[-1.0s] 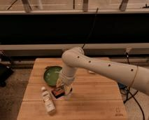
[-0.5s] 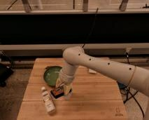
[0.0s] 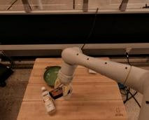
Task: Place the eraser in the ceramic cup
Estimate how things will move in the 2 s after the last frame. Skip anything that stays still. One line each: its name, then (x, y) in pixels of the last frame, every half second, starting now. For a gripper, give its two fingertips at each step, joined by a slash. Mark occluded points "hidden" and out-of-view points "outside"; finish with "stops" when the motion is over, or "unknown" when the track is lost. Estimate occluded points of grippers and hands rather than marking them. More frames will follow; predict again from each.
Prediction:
robot's right gripper: (60, 94)/(60, 93) (60, 94)/(59, 93) (62, 94)/(58, 91) (67, 97)/(55, 86) (68, 97)/(55, 85)

